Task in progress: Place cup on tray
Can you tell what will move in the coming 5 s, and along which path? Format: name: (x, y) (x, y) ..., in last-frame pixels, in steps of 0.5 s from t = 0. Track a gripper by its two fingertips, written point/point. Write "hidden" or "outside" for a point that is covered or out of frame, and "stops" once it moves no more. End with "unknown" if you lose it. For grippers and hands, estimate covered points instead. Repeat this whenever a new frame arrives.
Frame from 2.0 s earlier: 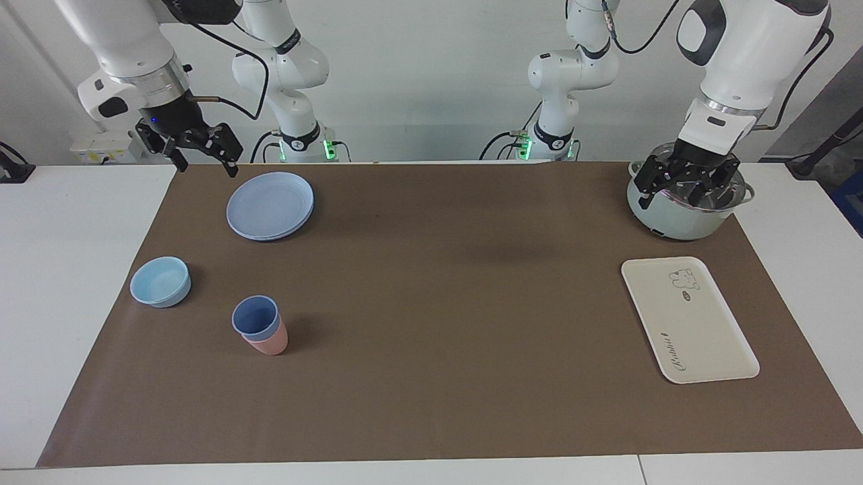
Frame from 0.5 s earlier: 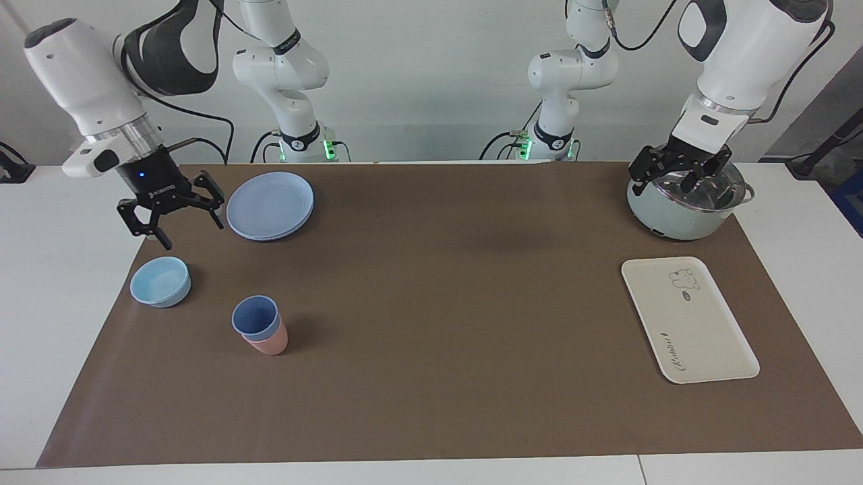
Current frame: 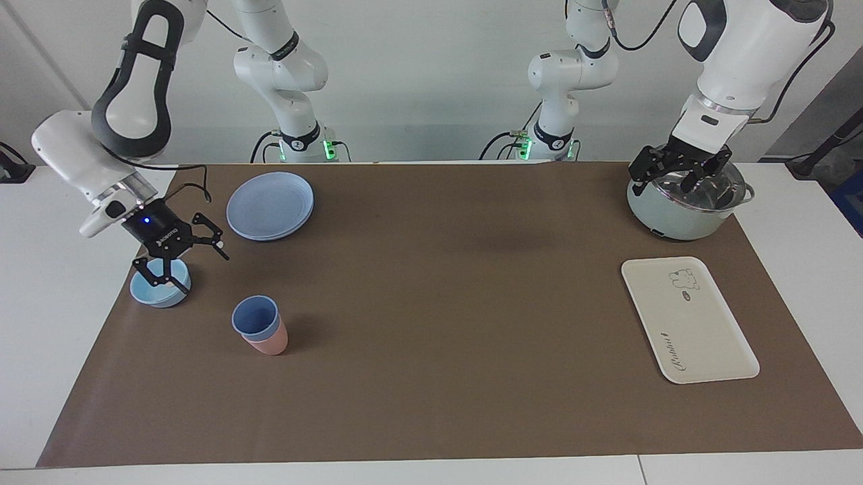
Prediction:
blue cup: (259, 322) (259, 322) (259, 322) (259, 322) (256, 325) (254, 329) (280, 306) (340, 256) (388, 226) (405, 217) (404, 216)
pink cup: (263, 330) (263, 330) (263, 330) (263, 330) (263, 331) (262, 334) (284, 313) (335, 260) (374, 229) (386, 220) (384, 220)
robot's left gripper: (639, 192)/(684, 189) (639, 192)/(684, 189) (639, 192)/(684, 189) (639, 192)/(684, 189) (639, 192)/(684, 189) (639, 192)/(684, 189) (624, 192)/(670, 190) (578, 194)/(614, 199) (501, 222)/(526, 233) (437, 236)/(462, 246) (415, 221)/(432, 228)
robot's right gripper: (190, 293)/(228, 262) (220, 321)/(252, 289) (234, 338)/(266, 307) (249, 345)/(282, 313) (247, 350)/(281, 319) (251, 353)/(281, 326) (292, 321)/(324, 293) (324, 279)/(353, 251) (378, 245)/(403, 221) (386, 238)/(410, 215) (386, 238)/(409, 215)

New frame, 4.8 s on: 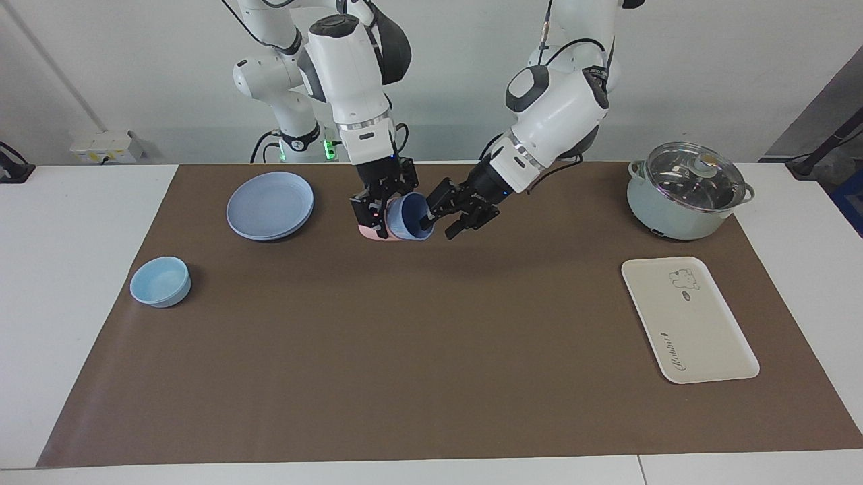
blue cup: (403, 217) (404, 216) (405, 216) (507, 241) (634, 259) (706, 275) (719, 302) (720, 315) stops
pink cup: (384, 220) (384, 220) (385, 220) (378, 227) (340, 247) (286, 282) (257, 315) (254, 326) stops
robot's left gripper: (425, 226)/(448, 235) (417, 222)/(424, 226) (425, 225)/(428, 226) (535, 249)/(538, 249) (654, 265)/(658, 265) (738, 269)/(742, 269) (737, 305)/(740, 305) (742, 314)/(745, 314) (737, 317)/(740, 317) (733, 318)/(749, 316) (719, 302)/(752, 304)
robot's right gripper: (385, 238)/(409, 215) (386, 238)/(410, 215) (385, 239)/(410, 216) (381, 243)/(406, 220) (332, 266)/(366, 242) (263, 305)/(296, 275) (254, 336)/(285, 306) (241, 345)/(268, 315) (247, 343)/(274, 313) (245, 341)/(275, 307) (219, 310)/(253, 273)

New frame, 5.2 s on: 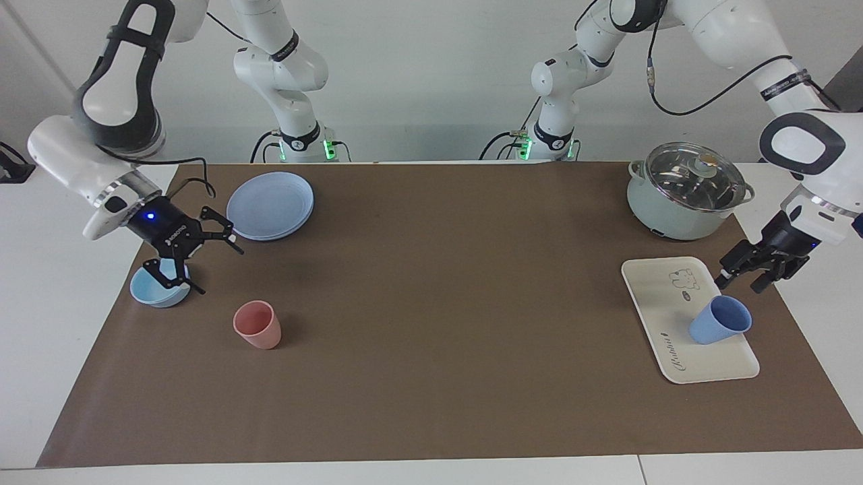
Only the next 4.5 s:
robot's left gripper: (721, 286)/(754, 290) (672, 242)/(717, 250) (655, 212)/(705, 217) (644, 212)/(692, 213) (640, 214)/(686, 215) (639, 215)/(685, 215) (636, 216)/(682, 217) (630, 214)/(675, 215) (620, 211)/(666, 213) (618, 190)/(665, 192)
robot's right gripper: (207, 293)/(243, 256) (210, 271)/(253, 244) (251, 256)/(298, 244) (207, 194)/(257, 193) (171, 163)/(221, 167) stops

